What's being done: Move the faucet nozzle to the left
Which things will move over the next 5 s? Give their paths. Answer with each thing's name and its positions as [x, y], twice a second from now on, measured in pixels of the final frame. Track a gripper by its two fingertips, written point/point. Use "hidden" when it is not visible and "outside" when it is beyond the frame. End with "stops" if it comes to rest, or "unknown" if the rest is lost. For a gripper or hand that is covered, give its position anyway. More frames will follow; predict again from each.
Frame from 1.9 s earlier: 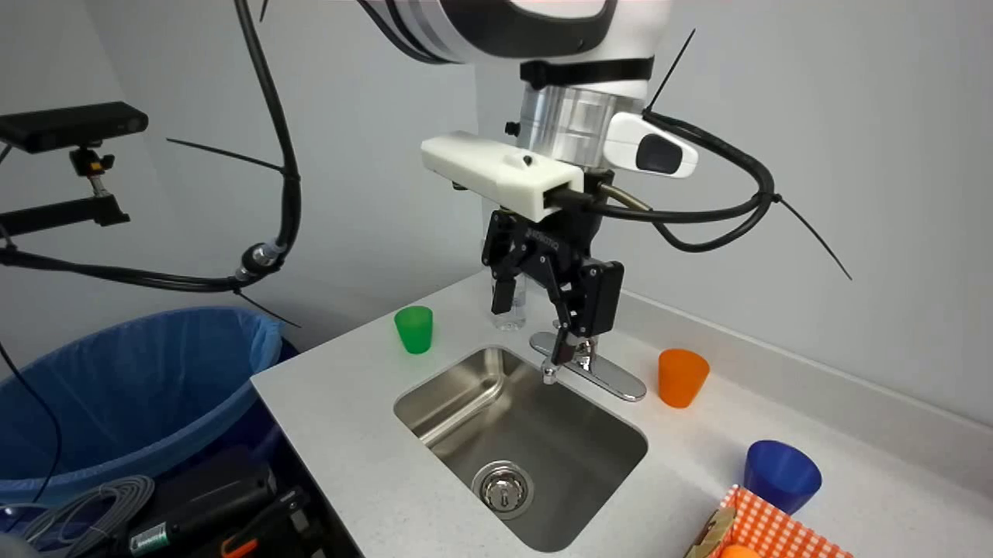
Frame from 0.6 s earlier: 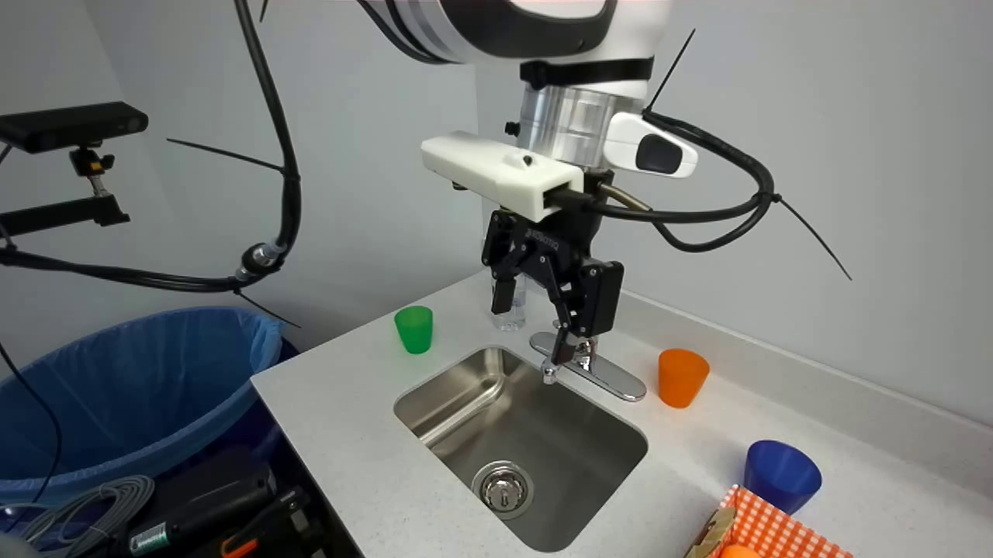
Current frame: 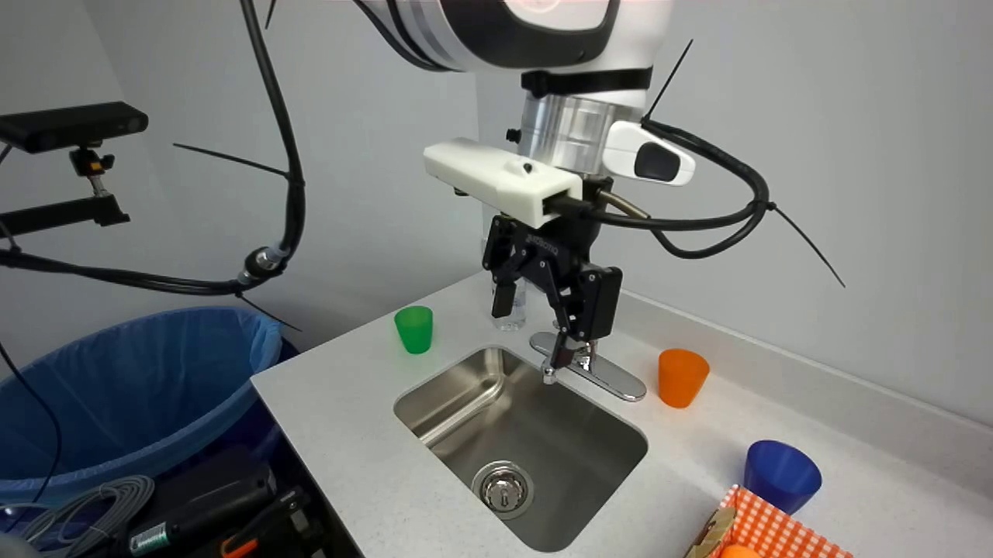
gripper: [560, 365]/[505, 320] [581, 389]/[530, 344] [629, 397]/[577, 358] [639, 393]/[589, 359] [629, 415]/[581, 380] [620, 420]/[583, 392] [572, 393]/[563, 387] [539, 373]/[539, 373] [533, 364]/[530, 362] [574, 361]/[544, 339] [584, 395]/[540, 360]

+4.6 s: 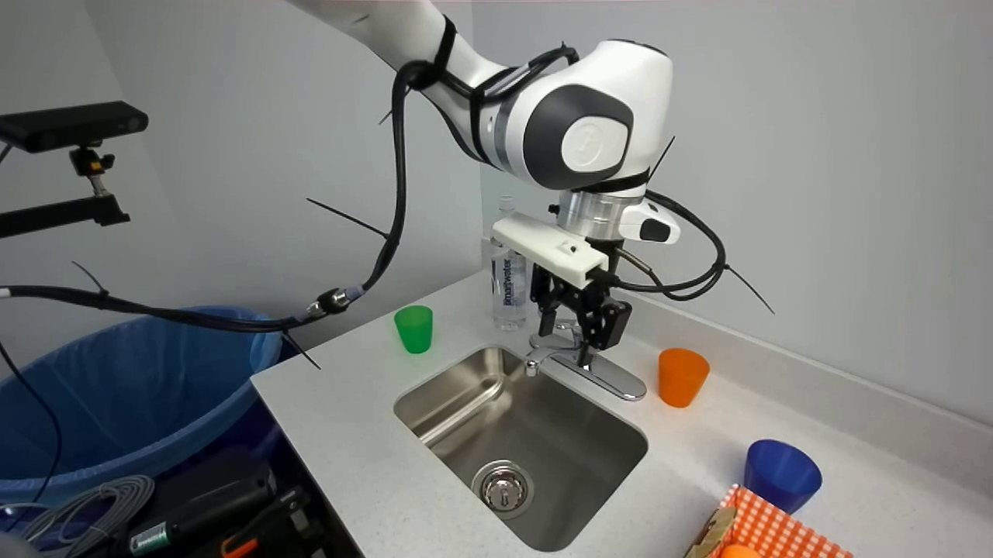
gripper: [582, 365]/[547, 339] [582, 401]/[539, 365] [583, 403]/[540, 367] [583, 403]/[540, 367] [582, 404]/[540, 368] [581, 405]/[542, 368] [580, 405]/[542, 368] [580, 405]/[542, 368] [580, 405]/[542, 368] [594, 407]/[556, 370] [588, 420]/[552, 387]

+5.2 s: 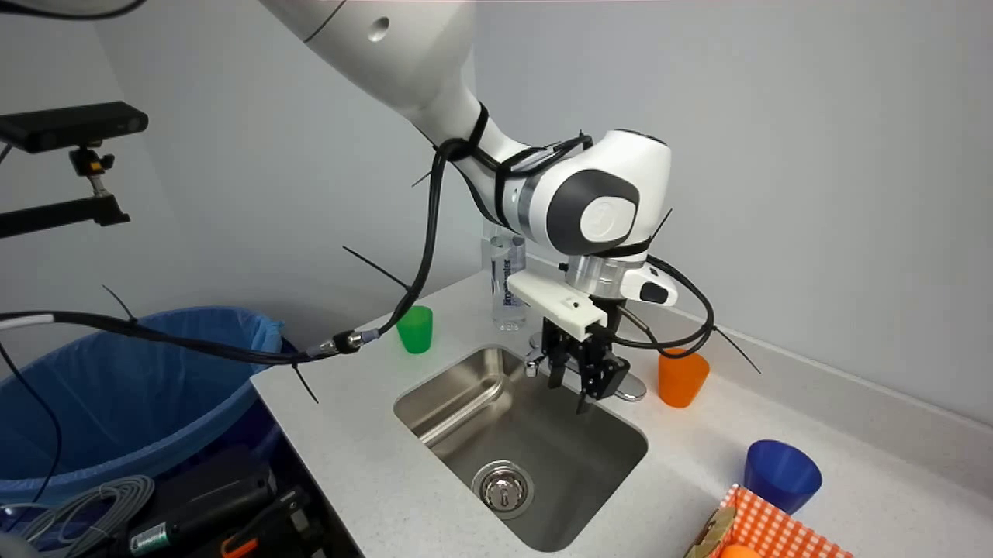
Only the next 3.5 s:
chrome faucet nozzle: [552, 353] [552, 353] [545, 350] [537, 344] [533, 339] [529, 334] [527, 330] [526, 326]
gripper: [582, 414]/[555, 390] [559, 382]/[556, 379] [547, 376]/[546, 375] [524, 368]/[524, 368] [511, 361]/[511, 361] [504, 354]/[504, 354] [500, 346]/[500, 346] [498, 338]/[498, 338]

